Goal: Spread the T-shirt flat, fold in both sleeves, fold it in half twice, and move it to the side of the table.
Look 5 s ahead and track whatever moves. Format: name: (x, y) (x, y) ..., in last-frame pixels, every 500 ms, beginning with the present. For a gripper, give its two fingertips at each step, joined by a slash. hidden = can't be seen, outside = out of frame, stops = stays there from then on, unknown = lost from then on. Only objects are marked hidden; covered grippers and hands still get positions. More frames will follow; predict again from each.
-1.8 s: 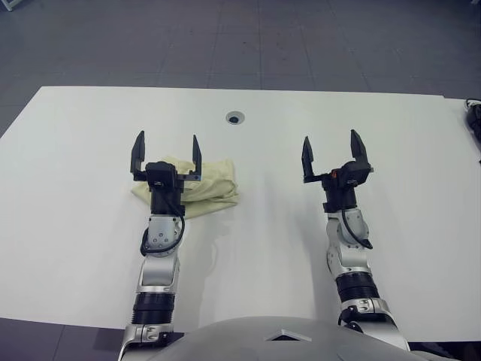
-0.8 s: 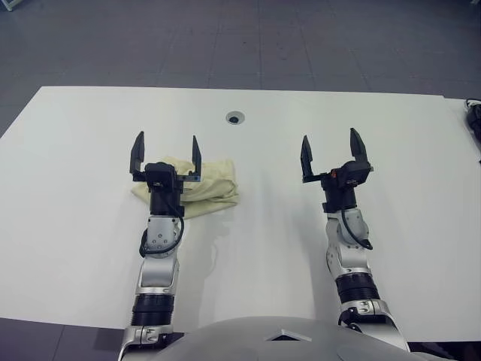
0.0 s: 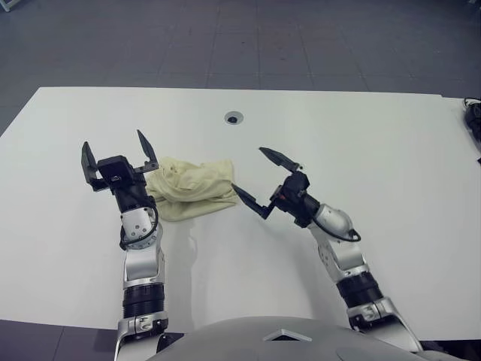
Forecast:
pale yellow T-shirt: (189, 188) (189, 188) (189, 188) (189, 188) (195, 207) (202, 231) (203, 229) (204, 227) (204, 226) (204, 225) (207, 228)
left gripper: (86, 141)/(138, 129) (83, 137)/(135, 124) (90, 136)/(141, 124) (96, 137)/(146, 126) (73, 111)/(134, 113) (43, 78)/(117, 96) (97, 146)/(145, 169) (150, 214)/(173, 242) (184, 260)/(188, 284) (186, 273)/(186, 278) (186, 266)/(184, 275)
right gripper: (232, 183)/(259, 147) (199, 212)/(195, 170) (193, 200)/(191, 176) (193, 191)/(192, 184) (206, 226)/(204, 221) (222, 271)/(219, 265) (226, 264)/(223, 258) (229, 256)/(226, 251) (231, 252)/(228, 245) (232, 250)/(230, 240) (247, 280)/(243, 250)

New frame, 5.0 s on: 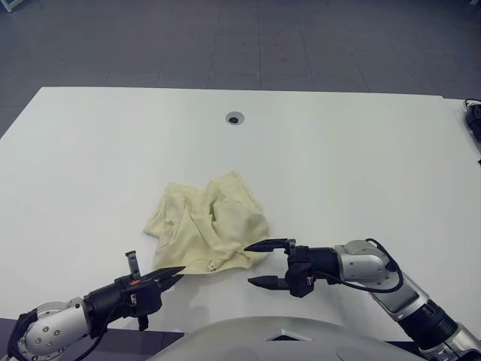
pale yellow T-shirt: (207, 228) (207, 228) (207, 229) (211, 216) (229, 150) (247, 62) (251, 130) (255, 197) (257, 241) (257, 247) (257, 247)
left gripper: (186, 266)/(184, 275) (186, 267)/(184, 276) (186, 268)/(183, 277) (185, 245)/(183, 254) (184, 124)/(182, 133) (188, 0)/(186, 0) (200, 108)/(198, 111) (212, 217)/(210, 223) (216, 291)/(213, 299) (214, 301)/(207, 319) (210, 235)/(206, 268)
right gripper: (247, 280)/(243, 250) (249, 275)/(245, 251) (250, 270)/(247, 252) (258, 243)/(256, 231) (291, 128)/(292, 118) (333, 0)/(337, 0) (323, 117)/(324, 114) (313, 234)/(311, 228) (306, 308)/(301, 296) (308, 295)/(302, 268) (316, 255)/(312, 213)

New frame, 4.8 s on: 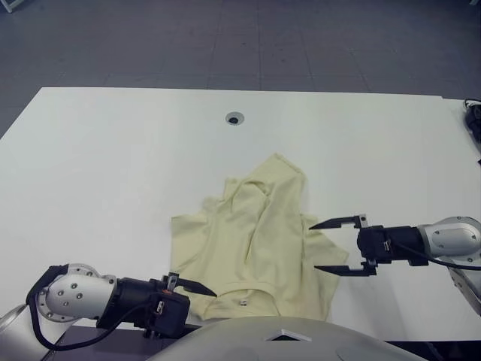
pale yellow T-shirt: (257, 247) (259, 247) (260, 250) (258, 259) (258, 260) (259, 252) (259, 246) (259, 246) (259, 247) (259, 246) (260, 242)
left gripper: (217, 296)/(207, 328) (206, 197)/(203, 231) (203, 193)/(199, 229) (201, 212)/(193, 252) (195, 204)/(191, 241) (180, 201)/(180, 238) (176, 200)/(179, 237) (172, 203)/(179, 240) (170, 208)/(178, 246) (169, 209)/(178, 248) (165, 212)/(174, 250)
right gripper: (314, 266)/(308, 229) (324, 245)/(321, 202) (330, 235)/(328, 193) (319, 223)/(322, 178) (256, 170)/(257, 131) (286, 159)/(285, 125) (302, 153)/(307, 118) (308, 149)/(317, 113) (299, 143)/(308, 106) (296, 161)/(301, 127) (306, 158)/(313, 124)

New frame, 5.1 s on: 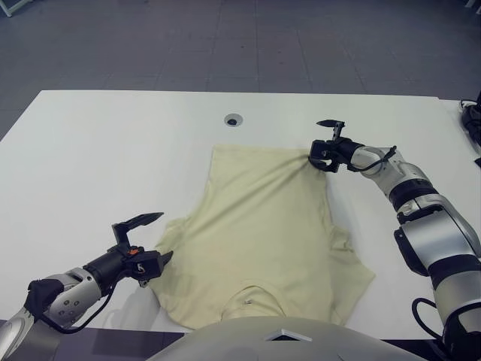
pale yellow T-shirt: (261, 241) (258, 241) (256, 242) (261, 235) (262, 233) (263, 233) (268, 228) (272, 223) stops
left gripper: (164, 213)/(174, 250) (148, 210)/(167, 246) (129, 201)/(156, 240) (112, 176)/(150, 211) (109, 167)/(153, 199) (114, 167)/(159, 196) (122, 168)/(165, 198) (126, 168)/(168, 198) (133, 192)/(174, 207) (149, 231)/(182, 224) (160, 240)/(179, 230)
right gripper: (308, 157)/(316, 123) (317, 137)/(344, 96) (321, 221)/(329, 175) (332, 236)/(332, 194) (330, 242)/(329, 199) (300, 184)/(309, 142) (293, 159)/(301, 121) (300, 144)/(310, 108) (337, 110)/(373, 78) (376, 81)/(444, 58) (372, 91)/(439, 67)

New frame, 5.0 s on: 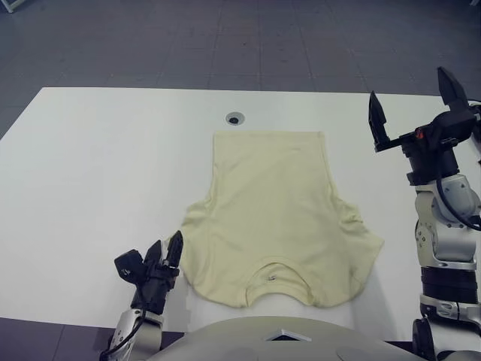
left gripper: (160, 240)/(179, 230) (171, 238)/(175, 235) (171, 235)/(175, 234) (213, 226)/(217, 227) (236, 235)/(239, 237) (211, 222)/(223, 224) (167, 197)/(196, 199) (124, 172)/(169, 174) (112, 164)/(163, 167) (121, 168)/(171, 173) (127, 171)/(176, 177)
right gripper: (372, 91)/(439, 67) (368, 92)/(434, 68) (365, 96)/(429, 71) (363, 99)/(427, 76) (361, 104)/(423, 81) (363, 134)/(415, 113) (369, 179)/(404, 161) (374, 225)/(394, 209) (375, 243)/(386, 233) (374, 242)/(380, 239) (351, 235)/(358, 232)

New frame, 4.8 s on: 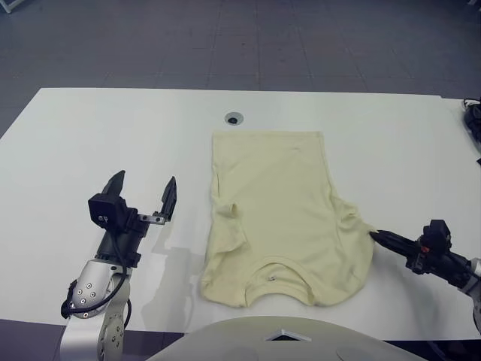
pale yellow T-shirt: (280, 220) (274, 220) (273, 220) (273, 220) (273, 221) (272, 222) (272, 223) (266, 233) (268, 247) (271, 241) (271, 207)
left gripper: (124, 170)/(174, 176) (131, 171)/(180, 178) (144, 173)/(192, 187) (173, 206)/(184, 231) (190, 231)/(187, 256) (200, 253)/(198, 268) (209, 274)/(208, 281) (198, 292)/(196, 296) (180, 288)/(174, 296) (183, 244)/(176, 253) (201, 148)/(199, 156)
right gripper: (369, 232)/(377, 230) (324, 239)/(331, 235) (312, 241)/(315, 227) (337, 249)/(346, 217) (345, 258)/(353, 225) (340, 266)/(345, 246) (336, 275)/(338, 267) (343, 274)/(340, 268) (362, 276)/(357, 267) (357, 246)/(352, 238) (351, 179)/(349, 171)

